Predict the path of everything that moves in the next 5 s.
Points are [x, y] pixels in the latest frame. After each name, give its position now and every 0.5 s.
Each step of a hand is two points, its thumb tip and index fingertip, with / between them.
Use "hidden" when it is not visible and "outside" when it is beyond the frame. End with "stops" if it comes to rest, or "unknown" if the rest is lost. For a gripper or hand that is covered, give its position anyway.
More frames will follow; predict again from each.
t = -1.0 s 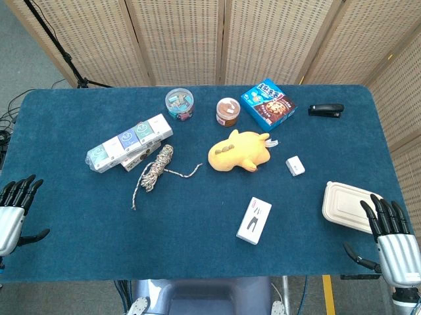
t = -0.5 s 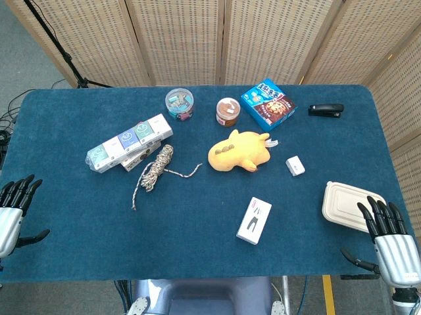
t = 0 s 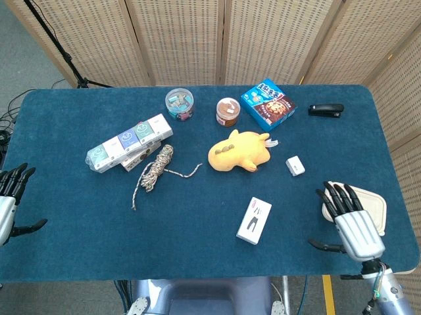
yellow plush toy: [239, 151] [239, 151] [239, 151] [239, 151] [239, 151] [239, 151] [239, 151] [239, 151] [239, 151] [240, 150] [247, 146]
left robot hand: [47, 220]/[35, 169] [39, 218]/[27, 166] [38, 217]/[25, 165] [38, 215]/[25, 164] [36, 212]/[22, 161] [37, 209]/[22, 159] [38, 211]/[24, 160] [41, 212]/[29, 161] [41, 211]/[29, 161] [41, 211]/[29, 161] [43, 212]/[33, 162]
right robot hand: [309, 241]/[316, 190] [242, 211]/[245, 164] [201, 189]/[205, 144] [183, 171]/[191, 130] [184, 158]/[193, 121] [178, 162]/[188, 127] [197, 156]/[208, 121] [204, 153]/[216, 120] [189, 164]/[198, 130] [197, 161]/[207, 127] [219, 148]/[234, 119]

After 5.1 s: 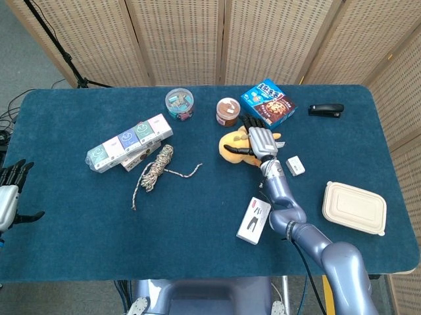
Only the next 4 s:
yellow plush toy: [249, 146] [242, 150] [240, 150] [240, 151] [243, 150] [247, 149] [240, 151] stops
left robot hand: [44, 213]/[34, 163] [44, 213]/[32, 163] [42, 212]/[31, 162] [44, 212]/[33, 162] [45, 212]/[35, 162] [48, 213]/[39, 164] [47, 215]/[38, 165] [46, 218]/[37, 168] [46, 221]/[38, 171]
right robot hand: [224, 146]/[239, 117] [203, 157]/[213, 123] [189, 157]/[199, 124] [193, 156]/[205, 125] [211, 148]/[225, 121] [235, 137]/[251, 115] [234, 139]/[250, 113] [242, 160]/[255, 123] [301, 189]/[317, 146]

